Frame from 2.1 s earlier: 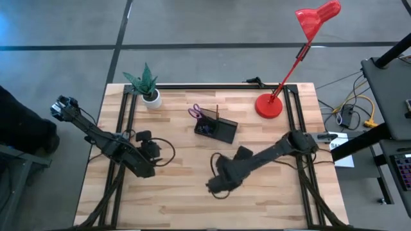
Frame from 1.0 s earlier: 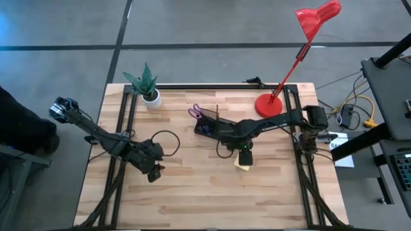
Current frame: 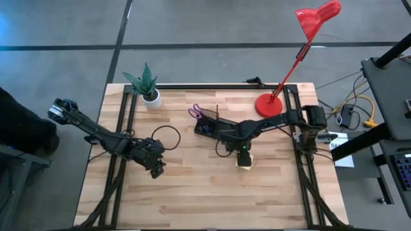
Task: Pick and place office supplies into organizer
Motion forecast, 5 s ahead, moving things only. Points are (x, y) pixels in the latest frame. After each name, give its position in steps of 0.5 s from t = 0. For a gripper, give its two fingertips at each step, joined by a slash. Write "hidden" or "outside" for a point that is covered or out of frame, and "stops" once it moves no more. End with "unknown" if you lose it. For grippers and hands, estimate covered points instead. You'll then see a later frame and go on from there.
yellow sticky note pad: (245, 161) (246, 162) (241, 159) (232, 153) (232, 153) (232, 153) (227, 155) (227, 156) (228, 156) (229, 157) (218, 142)
robot's right gripper: (242, 158)/(241, 153) (242, 155)/(242, 154) (238, 152)/(238, 152) (228, 135)/(228, 135) (242, 148)/(243, 145) (239, 150)/(240, 142) (235, 155)/(236, 147) (229, 154)/(231, 147) (229, 153)/(231, 149) (235, 154)/(235, 154) (224, 141)/(224, 141)

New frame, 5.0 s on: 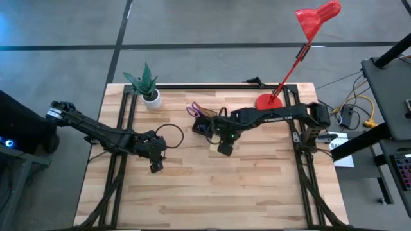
yellow sticky note pad: (218, 142) (220, 130) (221, 128) (221, 133) (222, 133) hidden hidden (224, 133) stops
robot's left gripper: (164, 151)/(166, 158) (165, 145)/(167, 152) (165, 137)/(168, 143) (165, 132)/(169, 138) (166, 133)/(169, 139) (169, 132)/(171, 139) (181, 137)/(184, 142) (184, 145)/(181, 151) (167, 137)/(162, 144) (163, 136)/(157, 143) (163, 129)/(159, 135)
robot's right gripper: (224, 141)/(224, 141) (230, 124)/(230, 124) (227, 128)/(227, 128) (226, 132)/(228, 127) (231, 134)/(233, 128) (227, 130)/(228, 124) (233, 145)/(233, 138) (246, 145)/(248, 139) (255, 140)/(255, 133) (256, 134)/(256, 129) (258, 144)/(257, 140)

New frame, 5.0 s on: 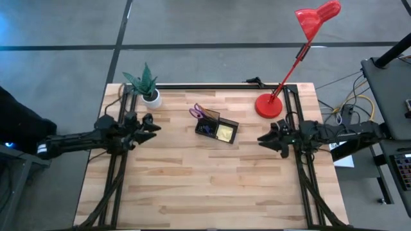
robot's left gripper: (163, 129)/(159, 135) (158, 122)/(156, 128) (160, 123)/(159, 129) (163, 125)/(163, 130) stops

